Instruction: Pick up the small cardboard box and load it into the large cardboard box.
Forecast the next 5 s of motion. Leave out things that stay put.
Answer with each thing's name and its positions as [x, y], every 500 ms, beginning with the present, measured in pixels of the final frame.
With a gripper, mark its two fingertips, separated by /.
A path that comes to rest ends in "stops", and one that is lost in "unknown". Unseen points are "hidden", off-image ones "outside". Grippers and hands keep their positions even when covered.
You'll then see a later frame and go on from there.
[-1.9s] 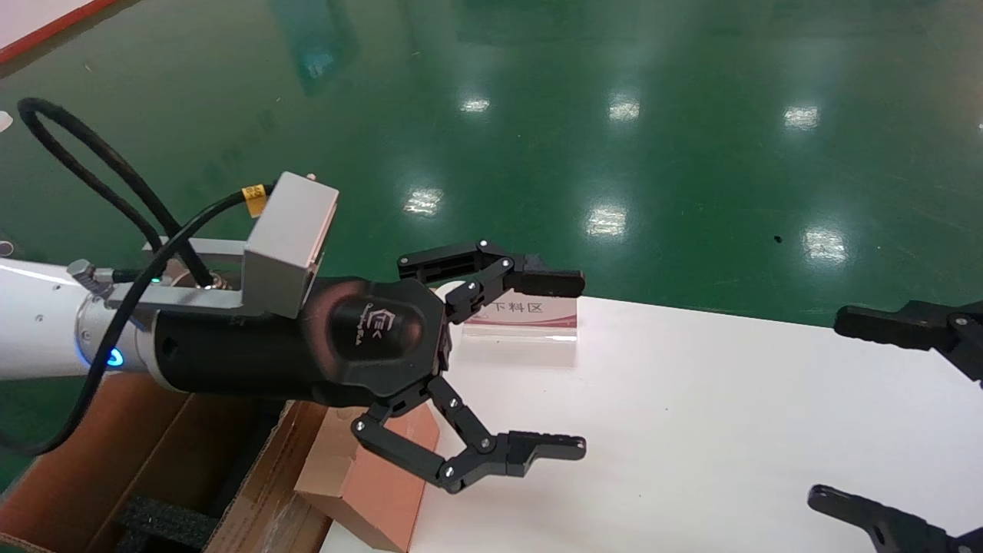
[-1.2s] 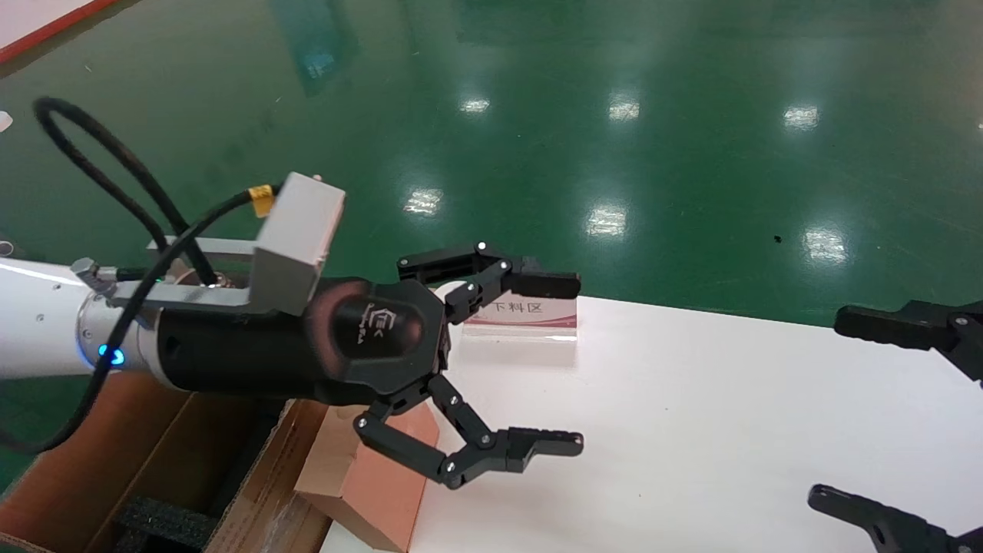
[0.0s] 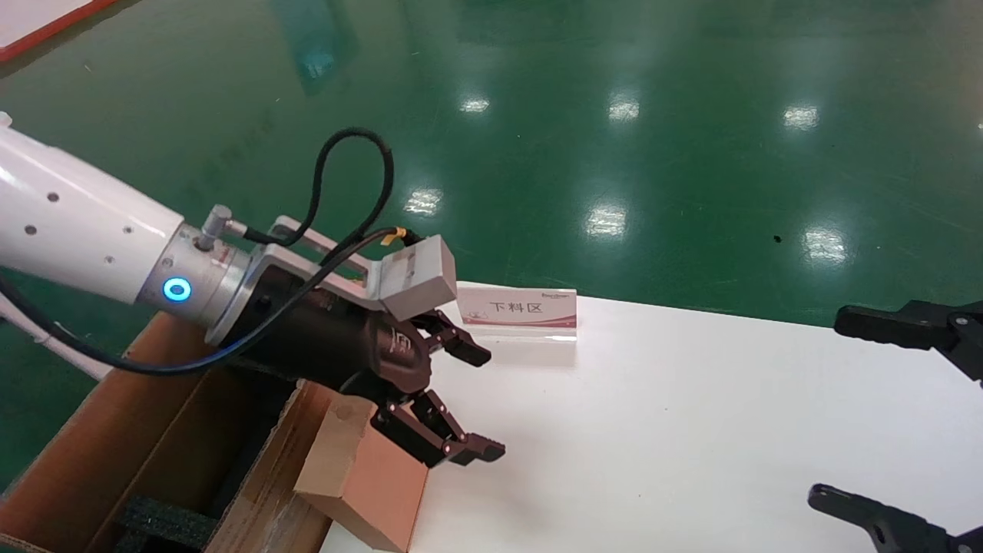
small cardboard box: [370, 447] [370, 447] [370, 447] [370, 447] [371, 445] [369, 445] [365, 444] [363, 445] [359, 452] [351, 337] [243, 256]
robot's left gripper: [501, 461]/[498, 379] [462, 465]/[453, 393] [387, 442]/[367, 382] [352, 466]/[325, 408] [365, 456]/[335, 401] [371, 460]/[341, 408] [369, 457]/[339, 406] [368, 455]/[343, 410] [366, 448]/[350, 421] [364, 362]/[355, 349] [265, 241]/[255, 228]
robot's right gripper: [820, 504]/[837, 318] [820, 504]/[837, 318] [820, 504]/[837, 318] [820, 504]/[837, 318] [820, 504]/[837, 318] [820, 504]/[837, 318] [820, 503]/[837, 318] [810, 487]/[826, 325] [791, 447]/[803, 348] [785, 408]/[789, 377] [785, 397]/[786, 388]

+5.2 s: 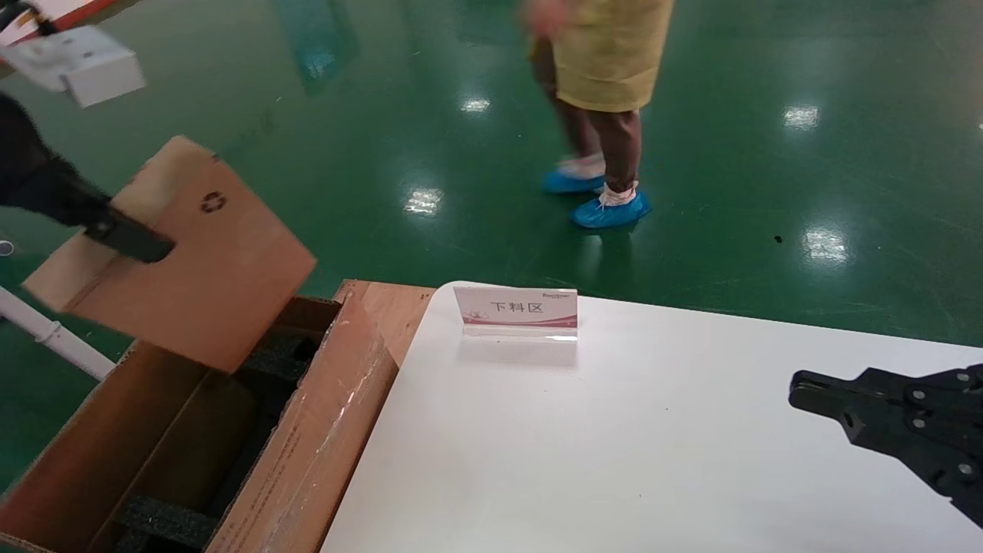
small cardboard box: [174, 255] [129, 356] [108, 391] [100, 404] [114, 399] [127, 397] [134, 410] [141, 423] [150, 429] [188, 451] [232, 481]
robot's left gripper: [207, 251]/[195, 239] [136, 341]/[124, 332] [120, 388]/[108, 380] [111, 390]/[99, 382] [120, 378]/[108, 371] [130, 377]/[120, 373] [142, 388]/[133, 384] [146, 409]/[138, 405] [147, 413]/[136, 408] [157, 412]/[131, 400] [238, 348]/[204, 322]
robot's right gripper: [785, 396]/[786, 388] [785, 397]/[786, 388] [785, 401]/[787, 384] [787, 430]/[796, 359] [804, 477]/[819, 331] [818, 501]/[836, 319] stops

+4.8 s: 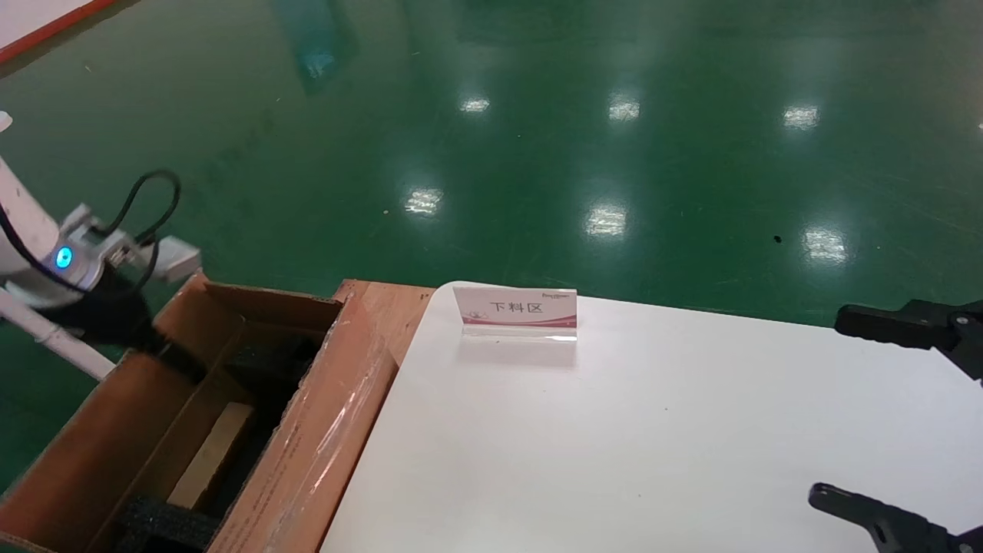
robot's left gripper: [196, 384]/[163, 363] [292, 302]/[256, 268] [362, 292]/[330, 251] [462, 340]/[441, 286] [545, 393]/[534, 315] [588, 436]/[587, 323] [576, 452]/[579, 311] stops

